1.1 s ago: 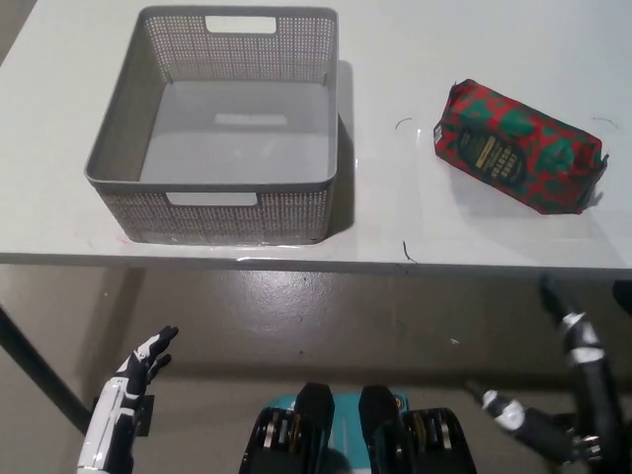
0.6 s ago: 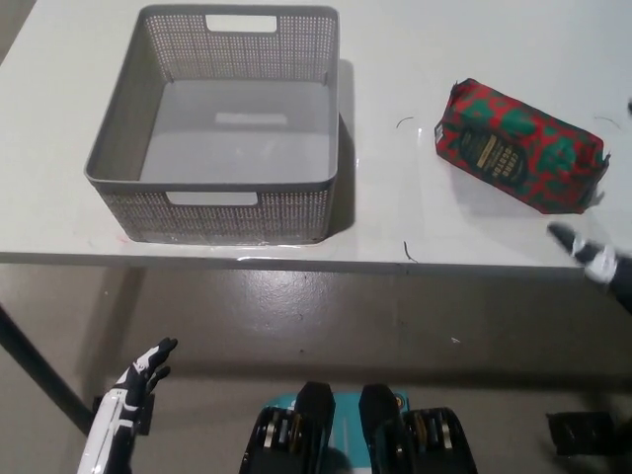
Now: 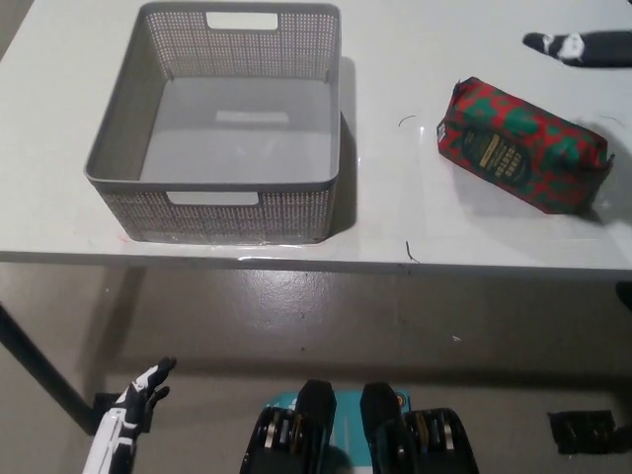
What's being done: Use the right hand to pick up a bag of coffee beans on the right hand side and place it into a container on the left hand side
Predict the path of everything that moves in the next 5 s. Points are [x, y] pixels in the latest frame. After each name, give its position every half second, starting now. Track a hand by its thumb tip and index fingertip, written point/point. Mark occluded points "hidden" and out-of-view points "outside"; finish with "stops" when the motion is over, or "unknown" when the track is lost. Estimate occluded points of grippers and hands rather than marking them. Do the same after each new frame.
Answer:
red and green coffee bean bag: [521, 147] [521, 147] [521, 147] [521, 147] [521, 148] [517, 154] [508, 154] [489, 124] [468, 44] hidden hidden
left robot hand: [174, 361]/[166, 359] [170, 378]/[162, 377] [160, 386]/[153, 385] [155, 383]/[150, 382] [147, 379]/[141, 377] [139, 380]/[133, 378] [137, 378]/[131, 376] [138, 375]/[132, 374] [139, 371]/[133, 370] [142, 372]/[136, 371] [146, 372]/[140, 371]
right robot hand: [524, 39]/[628, 1] [500, 44]/[558, 0] [495, 68]/[516, 15] [487, 106]/[494, 55] [494, 151]/[499, 98] [497, 198]/[508, 140] [500, 194]/[502, 136] [496, 159]/[492, 98] [477, 69]/[475, 30] outside outside

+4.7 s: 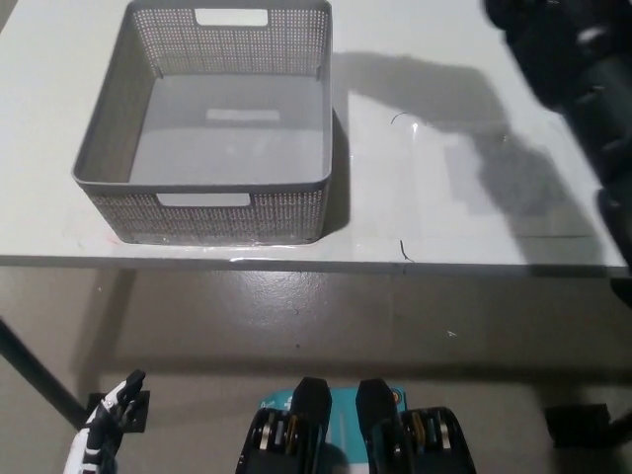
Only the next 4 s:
red and green coffee bean bag: hidden hidden [237, 32] [244, 161] stops
left robot hand: [143, 373]/[137, 372] [147, 371]/[141, 370] [150, 368]/[145, 366] [153, 363]/[146, 360] [154, 359]/[148, 356] [154, 360]/[148, 357] [153, 356]/[147, 354] [151, 352]/[145, 350] [154, 348]/[148, 345]
right robot hand: outside outside outside outside outside [428, 126]/[484, 92] [458, 394]/[504, 310] [473, 447]/[528, 369] [481, 422]/[546, 347]

